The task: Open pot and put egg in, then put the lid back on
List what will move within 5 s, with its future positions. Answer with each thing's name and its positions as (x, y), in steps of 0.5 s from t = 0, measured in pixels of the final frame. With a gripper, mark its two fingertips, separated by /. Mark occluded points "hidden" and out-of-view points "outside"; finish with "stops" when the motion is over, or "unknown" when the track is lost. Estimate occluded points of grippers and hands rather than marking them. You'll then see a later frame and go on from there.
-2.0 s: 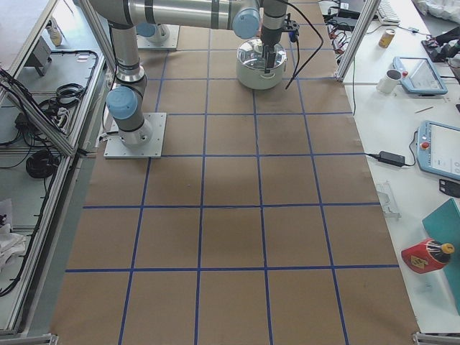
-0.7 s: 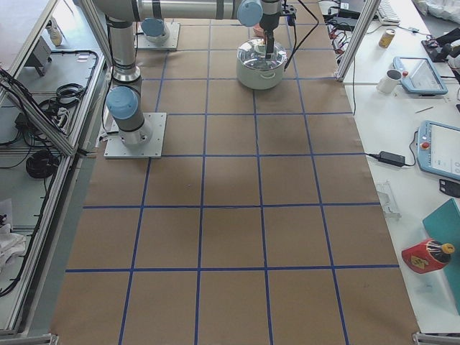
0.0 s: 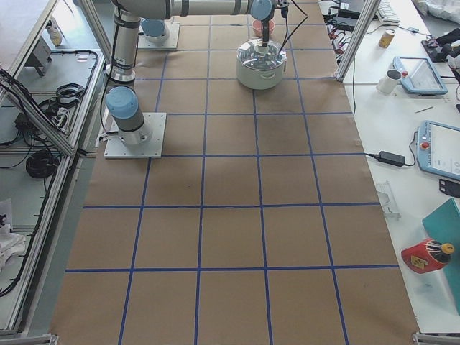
glass pot lid: (262, 55) (262, 55) (262, 55) (267, 58) (274, 62) (279, 67) (281, 73) (282, 80) (283, 84) stops
robot's left gripper: (271, 12)/(264, 19) (270, 18)/(264, 25) (269, 20)/(262, 28) (266, 24)/(260, 30) (266, 27)/(261, 33) (266, 28)/(261, 34) (266, 28)/(260, 34) (264, 31)/(259, 36) (264, 32)/(261, 35) (266, 28)/(263, 32) (265, 11)/(263, 16)
robot's right gripper: (264, 36)/(265, 48) (263, 40)/(264, 51) (262, 44)/(263, 51) (264, 40)/(265, 47) (274, 43)/(276, 50) (280, 58)/(283, 65) (280, 62)/(283, 69) (282, 68)/(285, 76) (283, 72)/(286, 80) stops

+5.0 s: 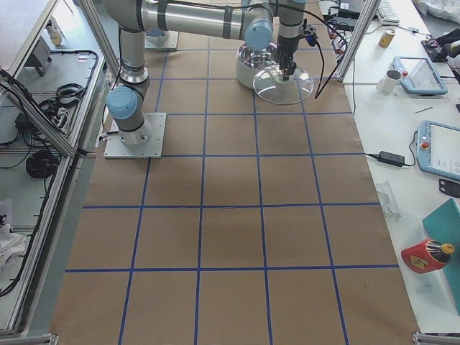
robot's left gripper: (266, 12)/(264, 17) (267, 12)/(267, 17) (265, 29)/(266, 33) (266, 50)/(268, 55) (265, 60)/(267, 65) (265, 64)/(267, 69) (264, 66)/(266, 71) (264, 63)/(266, 71) (266, 48)/(269, 58) (267, 21)/(269, 31) outside/(269, 3)
robot's right gripper: (282, 72)/(286, 80) (281, 73)/(284, 81) (280, 74)/(284, 82) (280, 74)/(284, 82) (280, 74)/(283, 82) (279, 74)/(283, 82) (279, 75)/(282, 82) (278, 75)/(282, 83) (279, 74)/(282, 82) (278, 72)/(282, 80) (275, 59)/(277, 67)

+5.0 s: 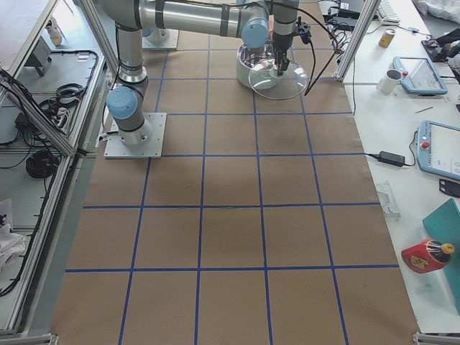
glass pot lid: (278, 79) (268, 58) (264, 51) (262, 51) (262, 53) stops
robot's left gripper: outside/(270, 4) outside outside outside stops
robot's right gripper: (275, 60)/(277, 68) (268, 45)/(269, 52) (263, 41)/(263, 48) (262, 41)/(262, 47) (262, 42)/(262, 48) (262, 43)/(263, 49) (262, 44)/(263, 50) (262, 45)/(263, 51) (262, 45)/(263, 51) (262, 45)/(263, 51) (263, 39)/(264, 51)

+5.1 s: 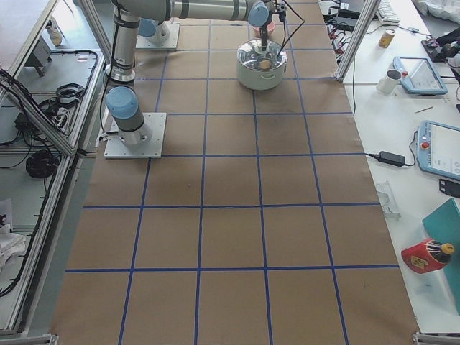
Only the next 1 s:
robot's right gripper: (263, 39)/(264, 51) (267, 42)/(268, 55) (269, 52)/(270, 65)

